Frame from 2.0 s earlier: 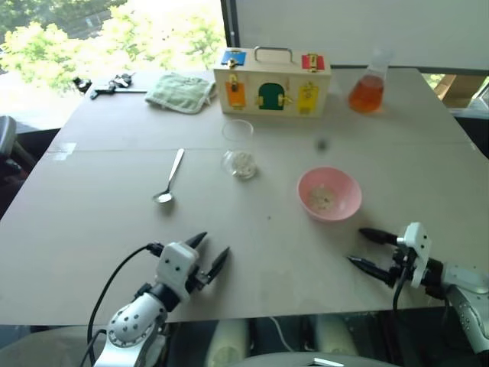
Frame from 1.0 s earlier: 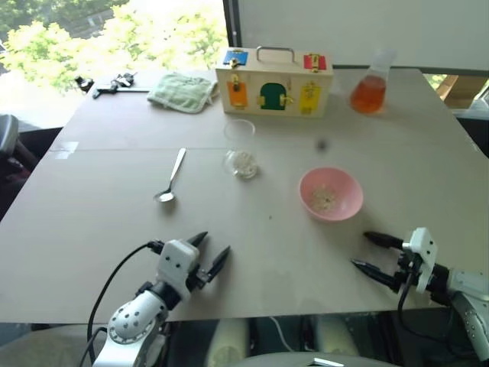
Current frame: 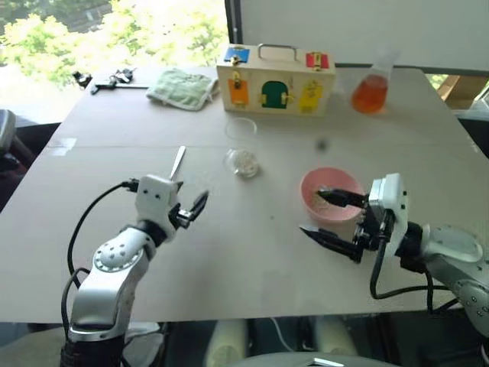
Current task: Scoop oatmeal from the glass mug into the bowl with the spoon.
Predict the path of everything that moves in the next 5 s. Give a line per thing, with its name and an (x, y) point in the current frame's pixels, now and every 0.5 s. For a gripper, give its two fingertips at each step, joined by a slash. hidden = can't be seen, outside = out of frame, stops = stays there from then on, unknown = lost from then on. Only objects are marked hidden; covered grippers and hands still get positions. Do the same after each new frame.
metal spoon: (170, 178) (170, 178) (171, 172) (169, 170) (198, 230) (230, 255) (250, 251) (270, 247) (272, 239) (272, 233) (273, 230)
left gripper: (183, 182)/(208, 191) (152, 168)/(180, 174) (155, 173)/(180, 175) (167, 171)/(172, 172) (195, 232)/(200, 234) (226, 255)/(230, 260) (242, 249)/(248, 257) (258, 242)/(265, 254) (227, 201)/(246, 215) (201, 167)/(226, 177) (190, 147)/(217, 155)
right gripper: (316, 192)/(299, 227) (316, 189)/(298, 222) (313, 185)/(296, 219) (313, 182)/(295, 216) (309, 200)/(294, 229) (297, 212)/(285, 233) (285, 212)/(281, 224) (274, 211)/(276, 214) (276, 204)/(278, 207) (278, 199)/(280, 202) (279, 196)/(281, 200)

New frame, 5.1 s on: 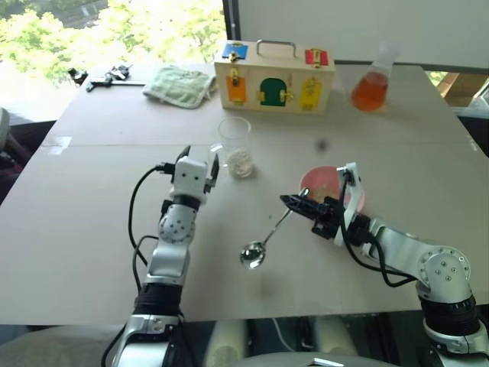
metal spoon: (273, 230) (273, 230) (297, 183) (287, 99) (277, 135) (278, 149) (292, 134) (309, 123) (329, 123) (349, 124) (365, 155)
glass mug: (235, 148) (236, 148) (240, 156) (260, 164) (266, 168) (268, 168) (269, 164) (271, 162) (275, 159) (280, 156) (280, 154)
spoonful of oatmeal: (240, 163) (240, 163) (243, 171) (261, 179) (266, 183) (268, 176) (269, 160) (275, 151) (291, 144) (306, 137) (325, 168)
left gripper: (190, 145)/(217, 153) (208, 142)/(217, 147) (211, 142)/(216, 146) (233, 146)/(238, 148) (245, 145)/(250, 148) (249, 143)/(254, 145) (246, 142)/(251, 144) (246, 141)/(251, 143) (251, 138)/(255, 141) (255, 136)/(260, 138) (255, 134)/(259, 137)
right gripper: (280, 196)/(281, 200) (279, 196)/(280, 200) (302, 150)/(303, 154) (287, 60)/(289, 65) (271, 103)/(273, 107) (276, 117)/(277, 121) (299, 98)/(301, 102) (321, 94)/(323, 99) (347, 97)/(348, 103) (372, 100)/(374, 108) (387, 133)/(389, 140)

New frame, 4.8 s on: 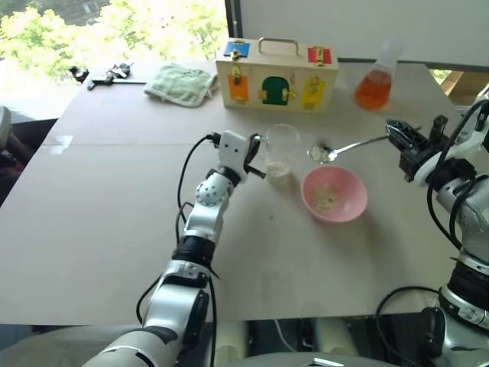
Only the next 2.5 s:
metal spoon: (361, 144) (371, 173) (364, 176) (369, 128) (314, 120) (288, 151)
spoonful of oatmeal: (318, 154) (335, 187) (331, 200) stops
right gripper: (387, 122)/(388, 130) (388, 149)/(390, 154) (360, 148)/(358, 151) (393, 102)/(395, 109) (331, 90)/(331, 96) (332, 79)/(327, 84)

